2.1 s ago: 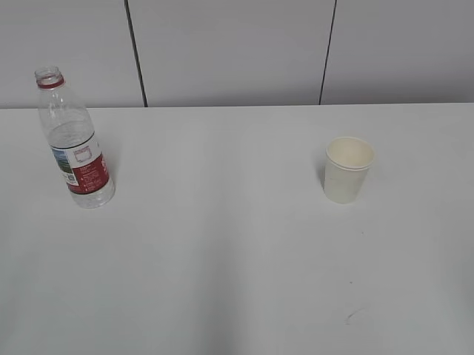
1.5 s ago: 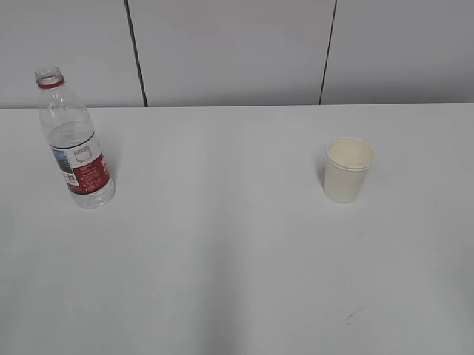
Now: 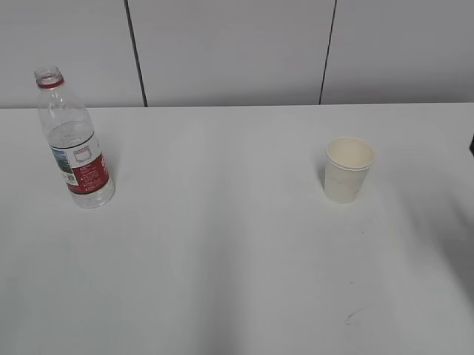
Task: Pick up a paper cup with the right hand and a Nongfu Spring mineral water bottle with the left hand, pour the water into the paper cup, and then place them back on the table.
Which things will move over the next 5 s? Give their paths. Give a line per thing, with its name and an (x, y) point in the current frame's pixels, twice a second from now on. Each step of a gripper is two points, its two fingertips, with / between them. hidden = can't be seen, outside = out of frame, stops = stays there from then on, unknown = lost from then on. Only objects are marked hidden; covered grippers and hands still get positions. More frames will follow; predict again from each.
white paper cup: (347, 169) (347, 169) (347, 169) (347, 169) (348, 169) (347, 168) (346, 167) (345, 167) (345, 167) (343, 155) (340, 143)
robot's right gripper: outside (399, 180)/(435, 171) (365, 205)/(400, 195) (347, 185)/(379, 171) (335, 184)/(364, 171) (328, 176)/(355, 163) (324, 175)/(348, 163) (325, 174)/(347, 164) (325, 175)/(347, 164) (322, 162)/(343, 151) (318, 151)/(338, 139)

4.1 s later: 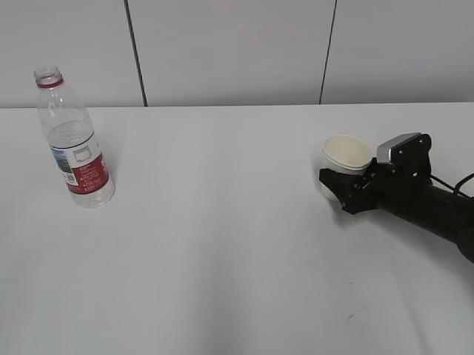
clear water bottle with red label: (76, 145) (76, 145) (76, 145) (76, 145) (76, 145) (76, 145) (76, 144) (76, 143) (82, 135) (108, 104) (125, 90)
white paper cup: (344, 167) (343, 153) (336, 144) (308, 152) (285, 158) (266, 154) (254, 146) (253, 147) (247, 149) (226, 155) (210, 156)
robot's left gripper: outside outside outside outside/(1, 158) (7, 162)/(51, 166) (42, 158)/(81, 161) (68, 140)/(104, 144) (75, 145)/(104, 147) (80, 143)/(103, 145) (112, 108)/(134, 116) (136, 84)/(154, 98)
robot's right gripper: (325, 175)/(346, 164) (321, 160)/(342, 148) (314, 152)/(334, 140) (286, 161)/(305, 147) (269, 166)/(288, 151) (241, 161)/(260, 143) (233, 159)/(252, 141) (233, 159)/(252, 141) (233, 159)/(252, 141) (216, 170)/(234, 150) (184, 170)/(202, 150)

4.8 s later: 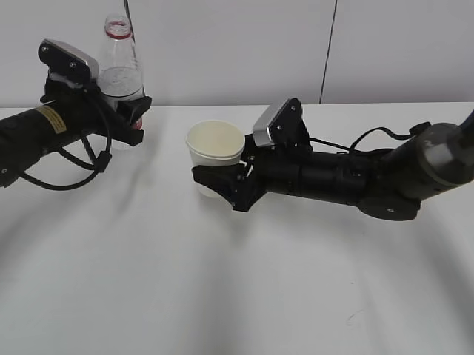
clear water bottle with red label: (121, 88) (129, 92) (134, 92) (133, 84) (132, 81) (132, 82) (134, 85) (134, 84) (133, 81) (133, 79) (133, 76)
white paper cup: (216, 158) (203, 154) (194, 151) (193, 153) (190, 156) (189, 154) (190, 149) (191, 148) (192, 150) (194, 151) (193, 154)
robot's left gripper: (127, 85)/(146, 97) (140, 88)/(157, 104) (143, 80)/(157, 102) (141, 62)/(154, 87) (139, 60)/(150, 85) (140, 60)/(150, 85) (142, 65)/(150, 90) (142, 63)/(150, 87) (142, 59)/(151, 84) (141, 56)/(150, 81) (141, 54)/(149, 79)
robot's right gripper: (197, 171)/(216, 149) (177, 160)/(195, 140) (178, 162)/(197, 143) (178, 165)/(196, 146) (174, 169)/(191, 149) (175, 165)/(192, 143) (176, 161)/(193, 140) (177, 161)/(194, 140) (178, 162)/(196, 141) (181, 164)/(199, 143) (180, 169)/(197, 147)

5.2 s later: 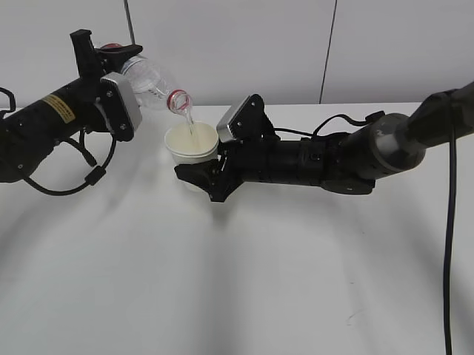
clear water bottle with red label: (133, 75) (134, 75) (133, 74) (133, 74) (133, 74) (133, 75) (133, 75) (133, 75) (133, 79) (133, 85) (133, 91)
white paper cup: (193, 156) (193, 157) (191, 160) (192, 159) (192, 158) (193, 158) (193, 158) (193, 157) (196, 149) (203, 140) (267, 118)
robot's left gripper: (141, 52)/(149, 77) (141, 52)/(148, 76) (140, 51)/(147, 75) (138, 50)/(146, 75) (138, 51)/(146, 76) (138, 52)/(146, 76) (139, 52)/(146, 76) (139, 52)/(146, 75) (139, 60)/(148, 84) (133, 65)/(152, 82) (135, 90)/(154, 99)
robot's right gripper: (180, 169)/(197, 147) (180, 170)/(197, 148) (180, 174)/(196, 151) (180, 174)/(196, 151) (180, 171)/(196, 149) (180, 171)/(196, 149) (180, 171)/(196, 149) (180, 171)/(197, 148) (182, 161)/(200, 142) (187, 151)/(207, 133) (253, 124)/(273, 113)

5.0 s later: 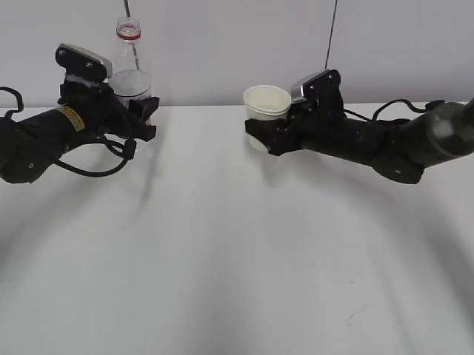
clear water bottle with red label: (133, 91) (131, 95) (131, 97) (132, 98) (131, 98) (132, 103) (133, 112) stops
white paper cup: (267, 118) (291, 130) (290, 134) (289, 138) stops
robot's left gripper: (135, 90)/(154, 99) (136, 94)/(155, 102) (135, 98)/(154, 106) (135, 98)/(154, 106) (135, 98)/(154, 106) (131, 101)/(150, 104) (137, 112)/(156, 115) (133, 105)/(161, 111) (124, 140)/(152, 146) (100, 135)/(133, 143) (57, 142)/(98, 155)
robot's right gripper: (253, 124)/(273, 113) (276, 138)/(296, 128) (271, 146)/(292, 134) (274, 151)/(298, 138) (295, 165)/(320, 153) (311, 135)/(338, 119) (318, 108)/(344, 88) (315, 114)/(339, 97) (318, 130)/(343, 115) (356, 179)/(389, 173) (377, 251)/(414, 235)

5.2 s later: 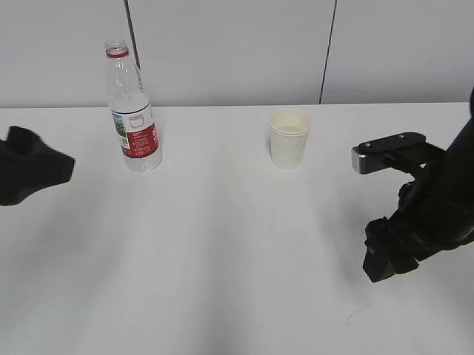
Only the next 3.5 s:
robot's left gripper: (5, 155)/(51, 167) outside outside outside outside outside stops
robot's right gripper: (375, 270)/(412, 253) (449, 265)/outside outside outside outside outside outside outside

